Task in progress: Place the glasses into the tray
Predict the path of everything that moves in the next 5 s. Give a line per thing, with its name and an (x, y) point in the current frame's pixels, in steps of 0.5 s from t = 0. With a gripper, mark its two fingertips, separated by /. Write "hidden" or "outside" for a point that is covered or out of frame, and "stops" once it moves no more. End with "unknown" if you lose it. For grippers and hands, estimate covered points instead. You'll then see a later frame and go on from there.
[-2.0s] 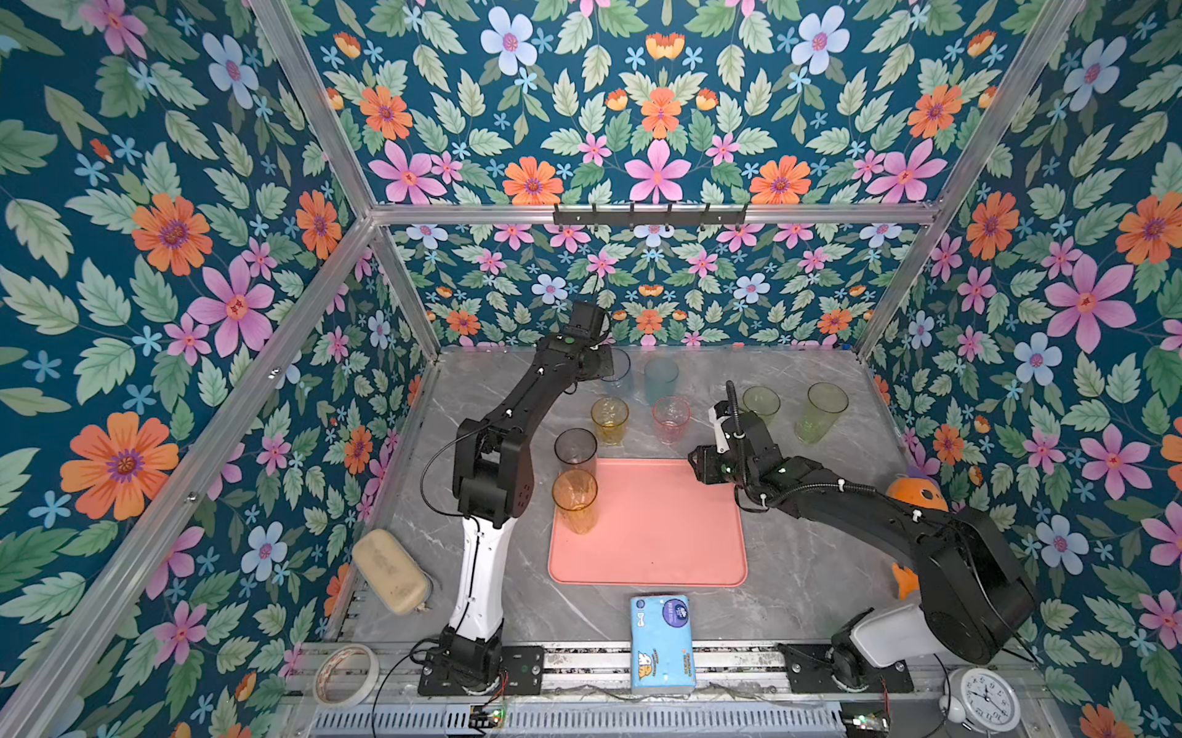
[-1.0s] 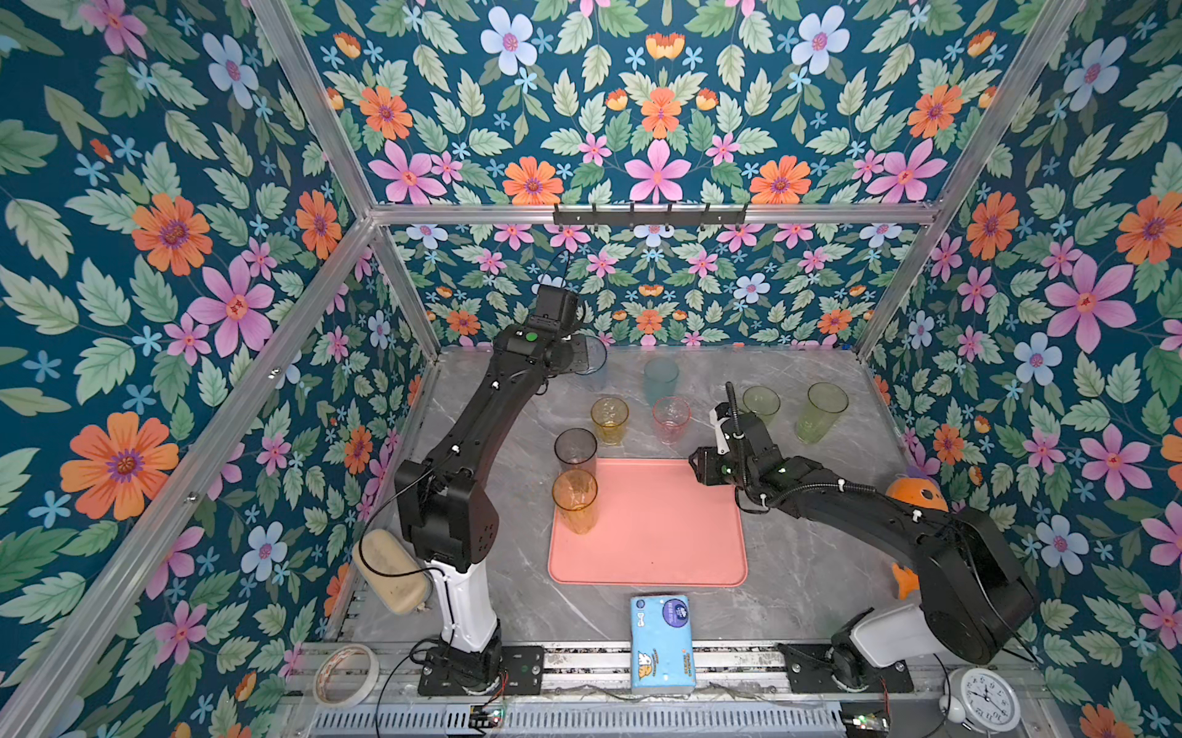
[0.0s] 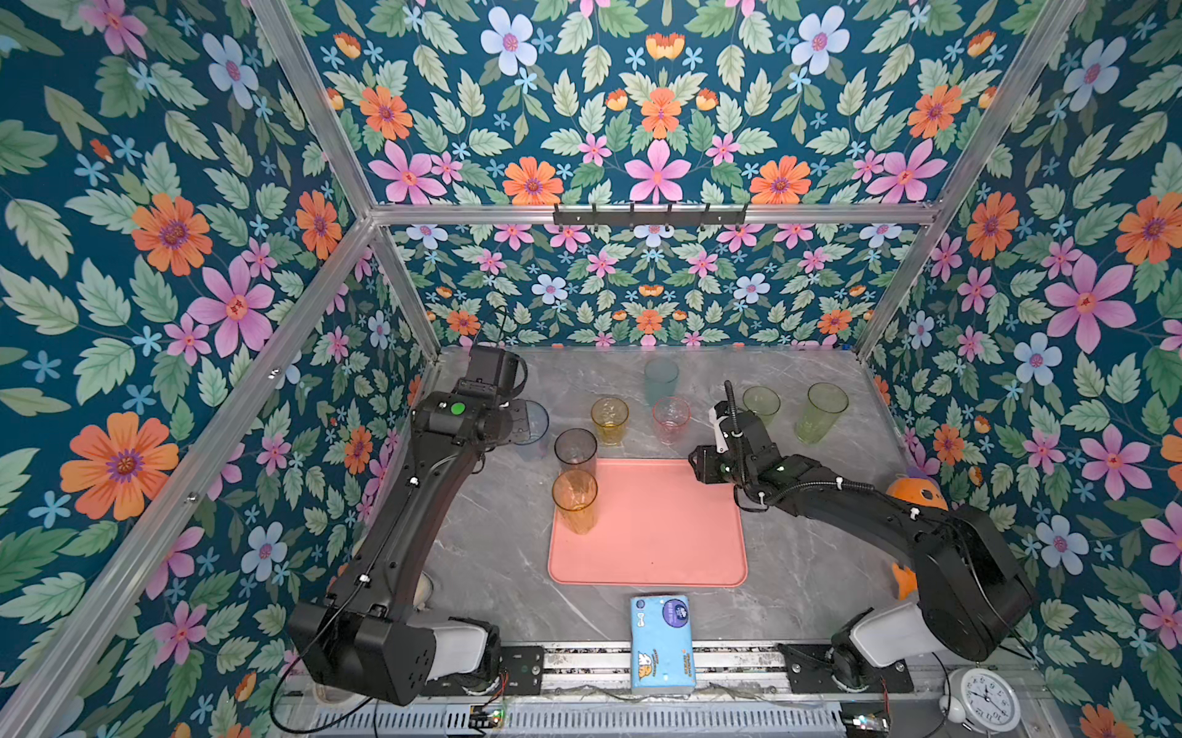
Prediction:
blue glass: (528, 430) (513, 478) (522, 513) (532, 538) (542, 542) (554, 541) (561, 541) (569, 548) stops
left gripper: (506, 432)/(515, 430) (493, 478)/(502, 478) (501, 513)/(510, 513) (509, 538)/(519, 538) (520, 540)/(529, 542) (532, 539)/(541, 541) (539, 539)/(549, 541) (549, 546)/(558, 548) (551, 544)/(565, 548) (549, 531)/(568, 536) (545, 507)/(564, 512)

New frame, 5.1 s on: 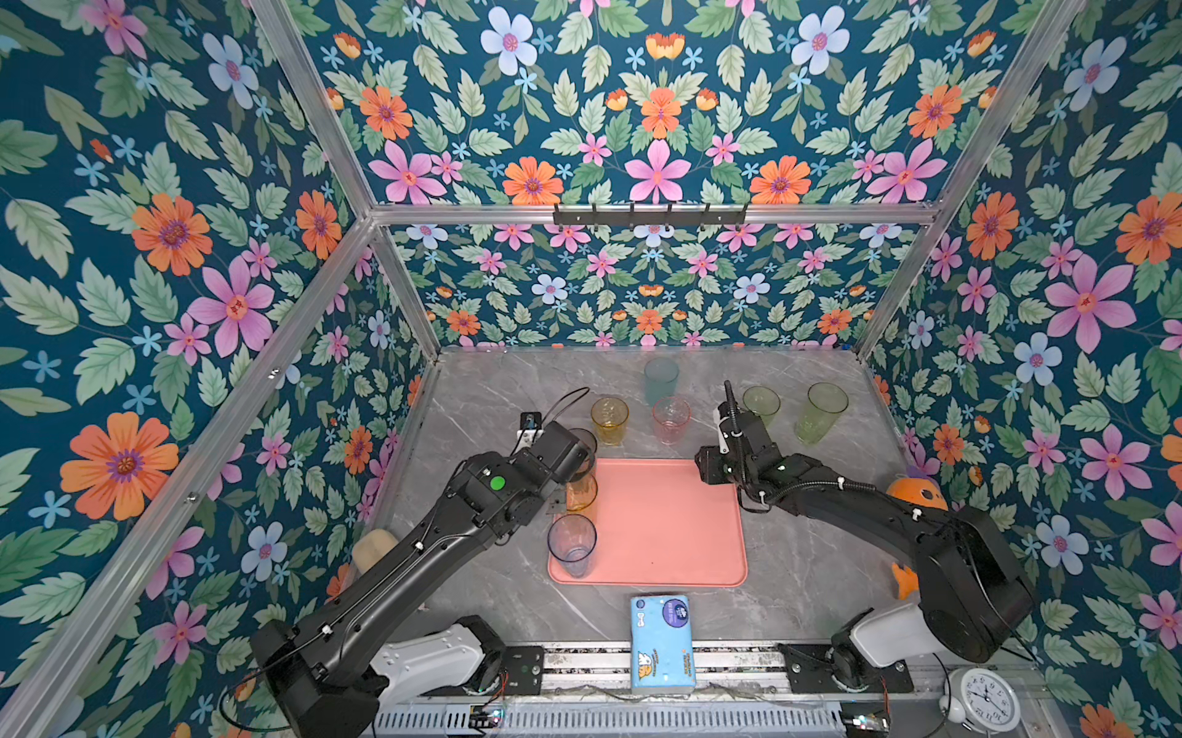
left gripper: (545, 502)/(563, 507) (510, 463)/(534, 461) (515, 470)/(539, 467) (517, 475)/(541, 472) stops
right gripper: (702, 478)/(696, 458) (706, 472)/(698, 452) (706, 450)/(701, 430) (717, 403)/(720, 384) (737, 368)/(743, 351) (736, 356)/(745, 342) (735, 360)/(744, 347) (735, 363)/(744, 352) (738, 365)/(744, 357) (745, 364)/(750, 357) (753, 363)/(757, 355)

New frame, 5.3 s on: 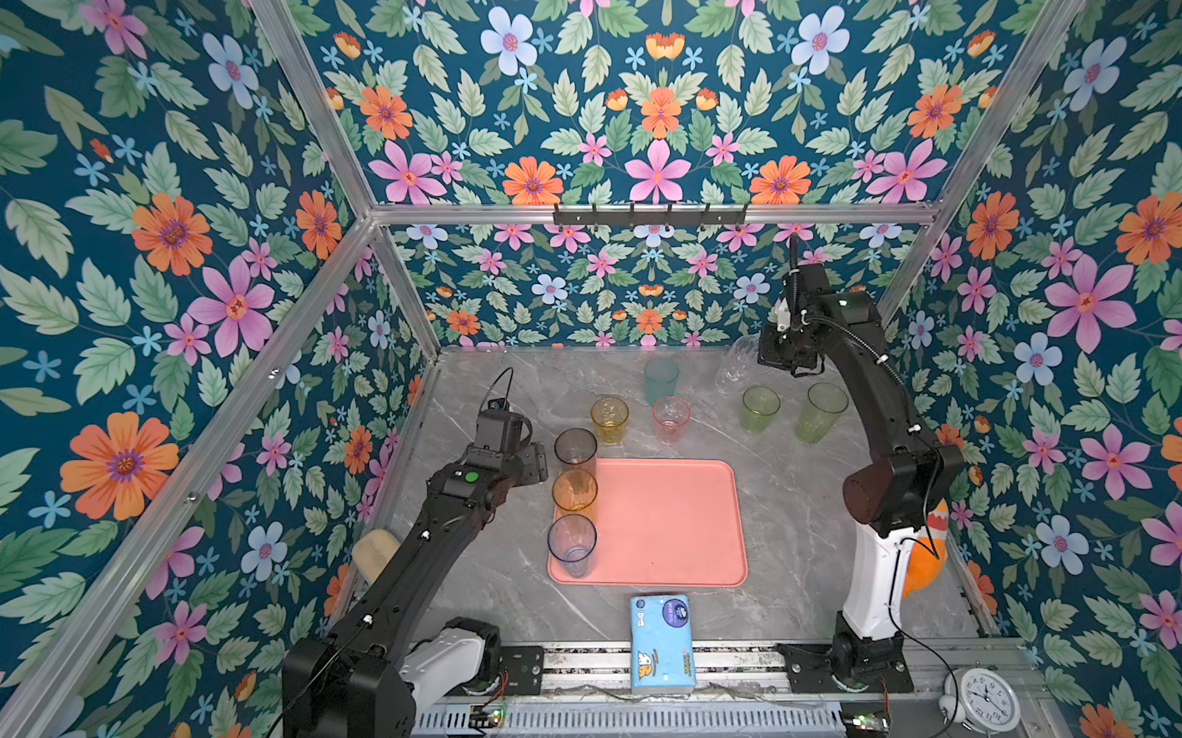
clear glass: (741, 360) (706, 404) (678, 437) (659, 459) stops
right gripper: (757, 362)/(761, 354) (728, 397)/(726, 387) (700, 432)/(694, 424) (674, 454)/(669, 446) (669, 456)/(663, 448) (667, 454)/(662, 447) (667, 454)/(660, 446) (667, 454)/(659, 444) (667, 454)/(658, 443) (667, 445)/(658, 430) (674, 417)/(667, 400)

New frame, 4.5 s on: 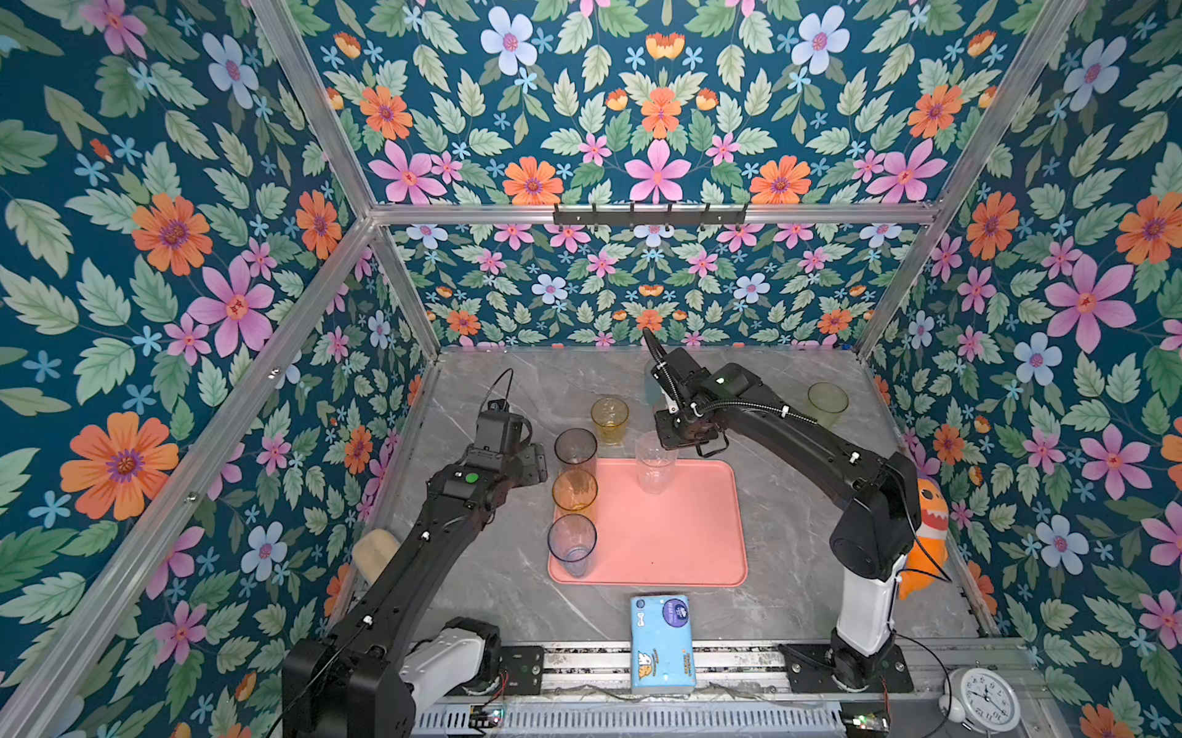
right gripper: (667, 445)/(658, 430) (674, 417)/(667, 400) (674, 384)/(670, 365) (667, 376)/(659, 360) (670, 375)/(661, 363) (672, 376)/(663, 365) (673, 376)/(665, 368) (674, 376)/(667, 370) (675, 374)/(668, 367) (676, 372)/(670, 365) (682, 366)/(676, 359)

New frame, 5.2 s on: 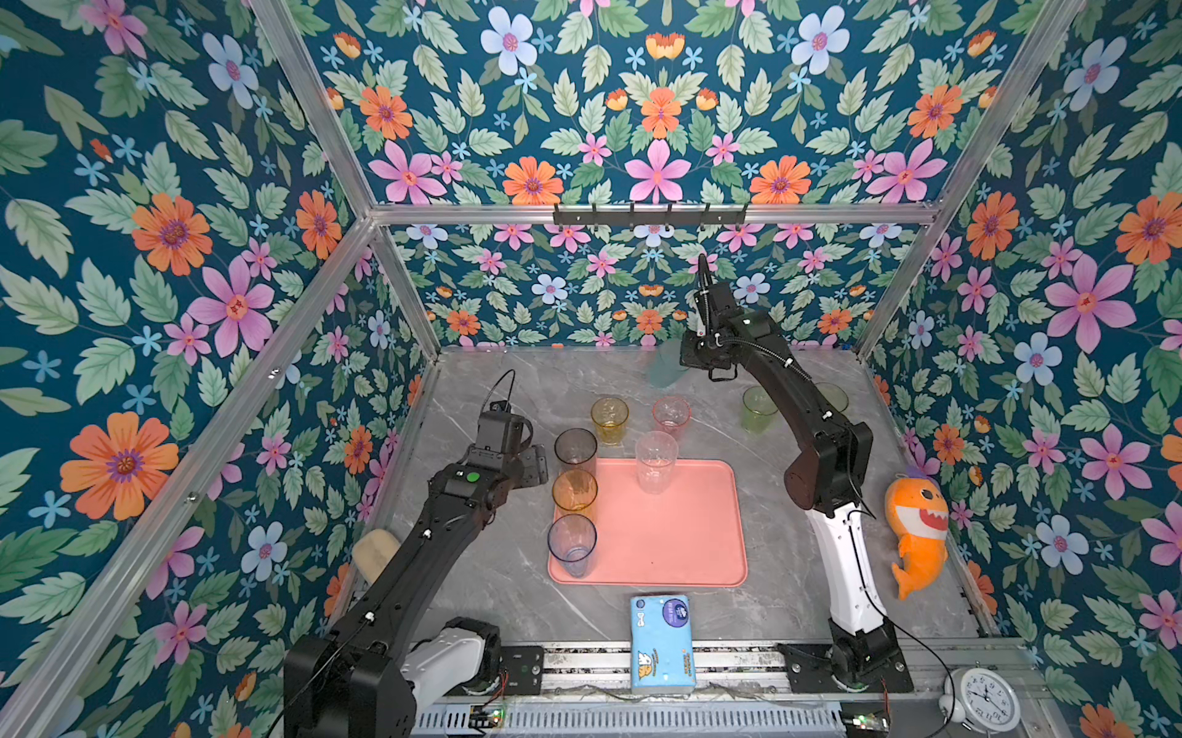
frosted teal glass: (667, 363) (685, 367) (704, 371) (720, 394) (727, 431) (718, 472) (697, 487) (675, 503) (665, 505) stops
right gripper: (685, 363)/(680, 356) (703, 367)/(698, 359) (721, 371)/(717, 362) (736, 395)/(733, 385) (744, 432)/(739, 422) (735, 470)/(730, 461) (712, 486)/(706, 476) (690, 501)/(682, 491) (679, 502)/(671, 494) (670, 500)/(663, 493) (669, 500)/(661, 493)

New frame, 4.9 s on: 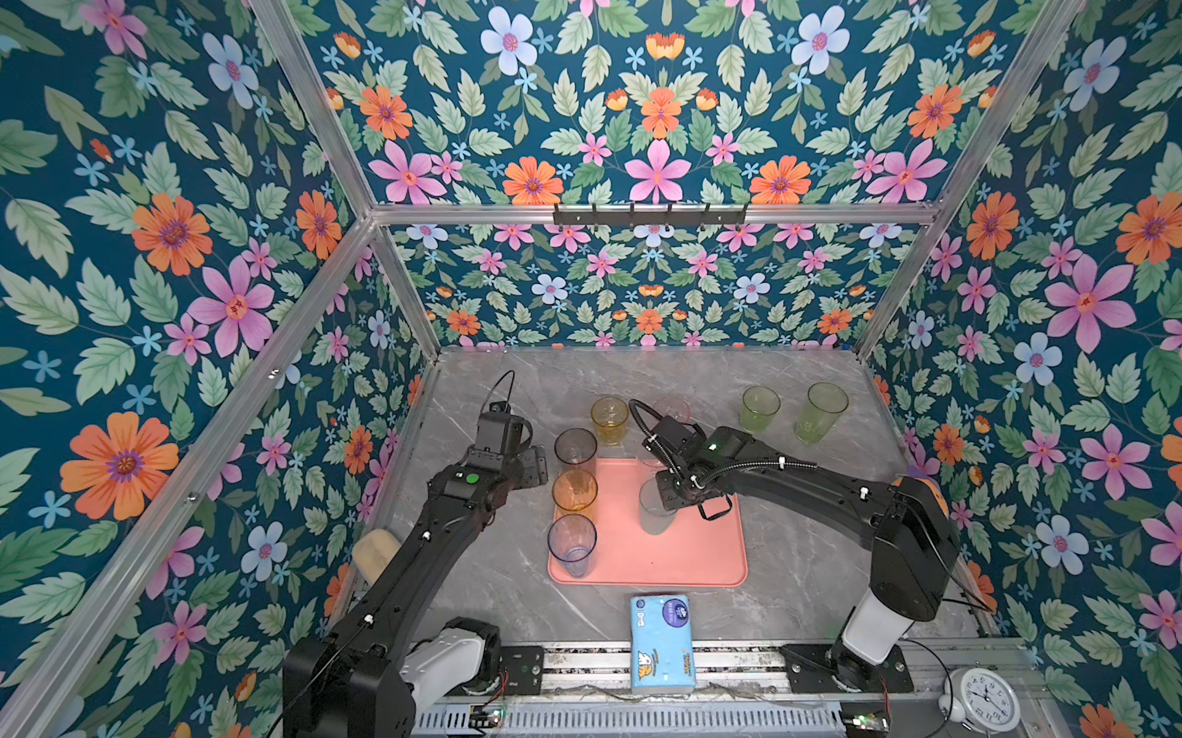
right gripper: (669, 500)/(661, 493) (669, 500)/(661, 493) (669, 502)/(659, 491) (669, 502)/(659, 488) (681, 493)/(672, 475) (719, 464)/(715, 444) (771, 424)/(773, 404) (803, 407)/(804, 389) (823, 399)/(822, 383) (827, 404)/(823, 390) (831, 410)/(824, 397)

